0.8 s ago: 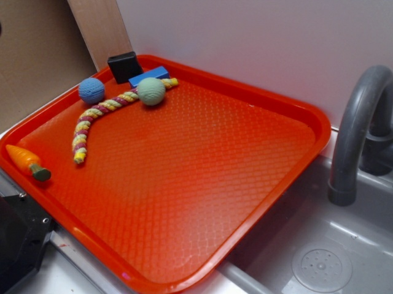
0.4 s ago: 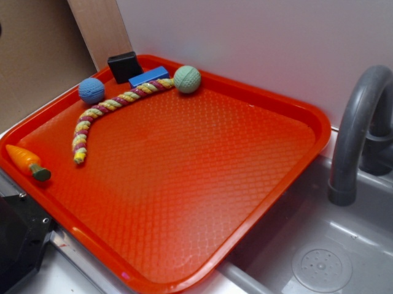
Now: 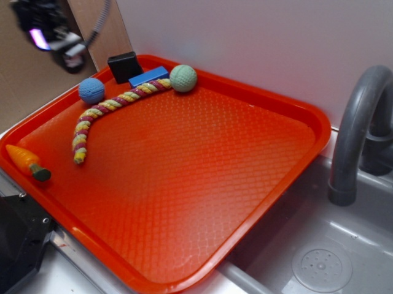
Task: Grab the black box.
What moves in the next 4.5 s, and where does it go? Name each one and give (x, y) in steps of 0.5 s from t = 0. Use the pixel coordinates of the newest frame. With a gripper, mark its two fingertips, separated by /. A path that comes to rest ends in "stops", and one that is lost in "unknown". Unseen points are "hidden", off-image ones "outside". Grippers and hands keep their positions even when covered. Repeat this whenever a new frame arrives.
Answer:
robot's right gripper: (49, 49)/(73, 66) (120, 35)/(130, 61) (99, 43)/(109, 69) (84, 39)/(92, 63) (94, 46)/(100, 69) (96, 43)/(101, 67) (102, 44)/(107, 69) (125, 46)/(129, 71) (126, 56)/(126, 77) (129, 64)/(130, 79)

